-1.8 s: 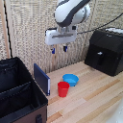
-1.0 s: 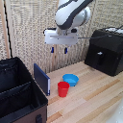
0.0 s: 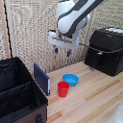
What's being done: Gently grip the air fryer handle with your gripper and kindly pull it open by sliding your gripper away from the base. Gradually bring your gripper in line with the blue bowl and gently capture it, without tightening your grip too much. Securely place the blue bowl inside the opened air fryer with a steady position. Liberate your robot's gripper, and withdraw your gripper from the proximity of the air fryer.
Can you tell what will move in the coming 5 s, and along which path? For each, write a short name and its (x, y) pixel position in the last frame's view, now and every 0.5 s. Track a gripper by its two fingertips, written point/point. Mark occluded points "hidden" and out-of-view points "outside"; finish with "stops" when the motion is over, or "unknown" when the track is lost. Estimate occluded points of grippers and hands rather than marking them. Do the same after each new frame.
gripper: (68, 55)/(58, 53) (68, 58)/(59, 55) (70, 62)/(62, 59) (76, 62)/(68, 58) (82, 62)/(74, 59) (88, 63)/(80, 59) (92, 64)/(85, 60) (94, 64)/(88, 60) (96, 62)/(89, 58) (101, 61)/(93, 58) (103, 58)/(95, 55)

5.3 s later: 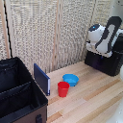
black air fryer basket: (103, 59) (103, 59) (102, 60) (101, 60) (100, 61) (97, 62) (96, 64) stops
gripper: (104, 58)/(97, 56) (103, 58)/(99, 56) (101, 58)/(97, 57) (99, 59)/(95, 58) (97, 59)/(94, 58) (92, 61)/(88, 60) (88, 66)/(84, 64) (88, 67)/(84, 66) (89, 61)/(81, 59) (88, 60)/(79, 58) (89, 64)/(78, 63)

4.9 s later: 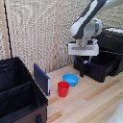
blue bowl: (71, 80) (71, 80) (71, 80) (71, 80) (71, 80) (72, 78) (71, 67) (70, 57) (71, 49) (79, 45) (87, 46)
gripper: (88, 63)/(78, 62) (91, 69)/(80, 69) (89, 75)/(77, 75) (86, 79)/(75, 80) (84, 81)/(76, 81) (80, 80)/(79, 80) (79, 68)/(79, 68) (78, 57)/(78, 57) (79, 50)/(79, 50) (87, 47)/(87, 47) (95, 48)/(95, 48)

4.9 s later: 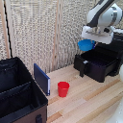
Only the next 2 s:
blue bowl: (86, 45) (90, 50) (92, 55) (91, 58) (91, 60)
gripper: (94, 48)/(93, 48) (99, 52)/(99, 52) (100, 58)/(99, 58) (98, 62)/(98, 62) (99, 62)/(98, 61)

